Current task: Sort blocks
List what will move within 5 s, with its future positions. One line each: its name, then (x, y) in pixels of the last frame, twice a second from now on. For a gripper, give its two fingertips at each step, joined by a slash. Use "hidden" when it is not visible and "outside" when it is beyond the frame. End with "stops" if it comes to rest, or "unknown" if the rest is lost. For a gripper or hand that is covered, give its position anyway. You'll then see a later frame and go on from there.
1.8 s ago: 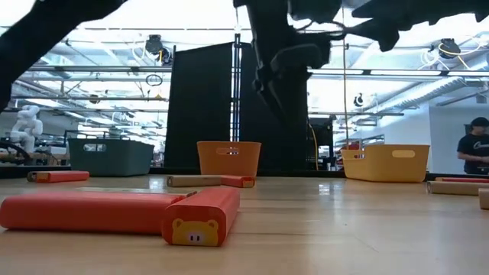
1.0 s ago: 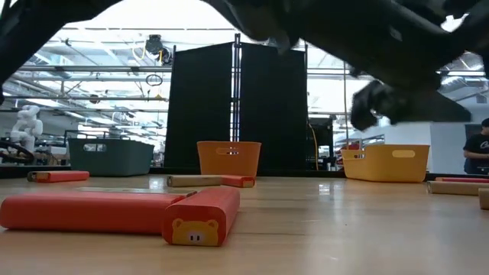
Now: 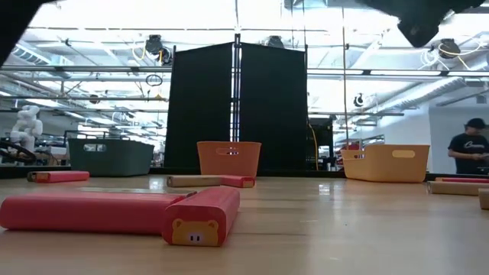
robot's left gripper: (412, 19)/(440, 22) (227, 8)/(233, 22) (227, 66)/(230, 68) (285, 37)/(290, 30) (284, 46)/(290, 42) (284, 46)/(290, 42) (283, 49)/(289, 46) (283, 49)/(289, 46) (291, 43)/(295, 38) (315, 3)/outside outside
robot's right gripper: outside/(401, 17) outside/(458, 22) outside outside outside outside outside outside outside (443, 9)/(429, 17) outside

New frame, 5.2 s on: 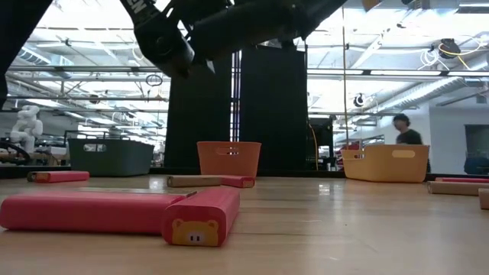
yellow block: (369, 1) (355, 4) (354, 3) (337, 36) (351, 88) hidden hidden hidden hidden hidden hidden
robot's left gripper: outside outside outside (338, 24)/(345, 17) (357, 89)/(362, 84) (366, 114)/(370, 108) (356, 126)/(366, 111) (331, 46)/(329, 33) outside (303, 6)/(303, 5) (239, 35)/(239, 35)
robot's right gripper: outside/(362, 0) (355, 11)/(352, 15) (353, 5)/(350, 10) (378, 11)/(369, 17) (420, 42)/(411, 48) (411, 36)/(405, 43) (385, 11)/(384, 18) (422, 10)/(413, 28) (413, 43)/(406, 54) (404, 61)/(395, 65) (382, 38)/(372, 48)

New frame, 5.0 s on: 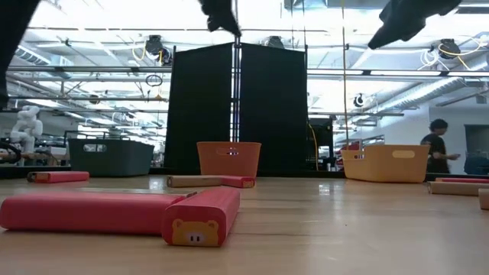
brown block: (461, 188) (461, 188) (461, 188) (461, 188) (461, 188) (461, 188) (462, 188) (463, 188) (421, 153) (351, 95) (290, 53)
robot's left gripper: (239, 35)/(239, 35) (173, 65)/(173, 65) (169, 100)/(169, 100) (175, 131)/(172, 129) (185, 103)/(184, 100) (190, 94)/(190, 92) (197, 78)/(198, 76) (194, 81)/(196, 79) (203, 74)/(203, 69) (237, 72)/(232, 62) (261, 68)/(257, 59)
robot's right gripper: (382, 38)/(372, 48) (420, 90)/(419, 95) (452, 130)/(447, 130) (473, 167)/(465, 167) (475, 176)/(467, 175) (473, 176)/(462, 174) outside/(479, 188) outside/(484, 196) (466, 179)/(461, 180) (323, 92)/(323, 95) (289, 69)/(291, 72)

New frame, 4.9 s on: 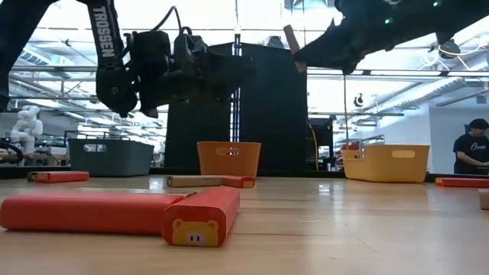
brown block: (295, 49) (277, 60) (274, 66) (271, 77) (269, 79) (267, 82) (206, 103) (125, 130) (105, 142) hidden hidden
robot's left gripper: (256, 70)/(251, 60) (273, 73)/(271, 66) (275, 64)/(272, 57) (275, 64)/(271, 57) (274, 67)/(271, 60) (269, 73)/(269, 70) (208, 100)/(210, 98) (122, 124)/(127, 124) (106, 135)/(110, 137) (110, 124)/(120, 128) (179, 112)/(183, 105)
robot's right gripper: (294, 59)/(295, 62) (274, 69)/(276, 72) (272, 85)/(275, 87) (271, 85)/(274, 87) (270, 82)/(273, 84) (271, 84)/(276, 86) (276, 98)/(286, 95) (273, 92)/(282, 89) (273, 89)/(282, 86) (273, 86)/(283, 83) (274, 91)/(283, 86)

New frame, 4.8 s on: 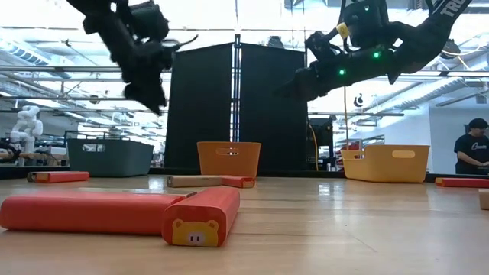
brown block: (194, 181) (194, 181) (194, 181) (194, 181) (196, 180) (189, 135) (151, 124) (120, 128) hidden hidden hidden
robot's left gripper: (160, 115)/(165, 107) (191, 143)/(195, 138) (198, 165)/(204, 163) (192, 182)/(195, 184) (193, 182)/(195, 183) (191, 147)/(192, 148) (133, 118)/(138, 119) (108, 133)/(114, 135) (107, 143)/(117, 147) (127, 126)/(139, 124) (81, 130)/(92, 133)
robot's right gripper: (274, 93)/(283, 89) (275, 95)/(283, 89) (283, 120)/(288, 110) (286, 124)/(291, 116) stops

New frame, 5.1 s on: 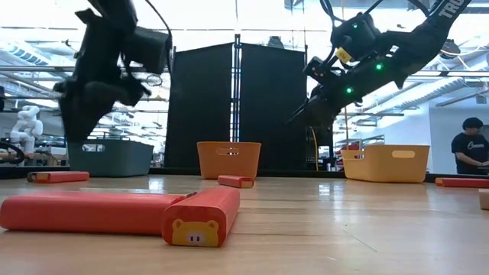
brown block: (52, 176) (52, 176) (51, 176) (51, 176) (51, 176) (51, 176) (50, 176) (50, 176) (58, 176) (97, 143) (134, 111)
robot's left gripper: (69, 138)/(79, 142) (51, 157)/(58, 165) (54, 162)/(59, 172) (63, 161)/(67, 171) (69, 149)/(75, 157) (53, 159)/(63, 167) (49, 174)/(60, 180) (52, 180)/(61, 185) (56, 181)/(61, 184) (105, 151)/(109, 152) (130, 113)/(136, 112)

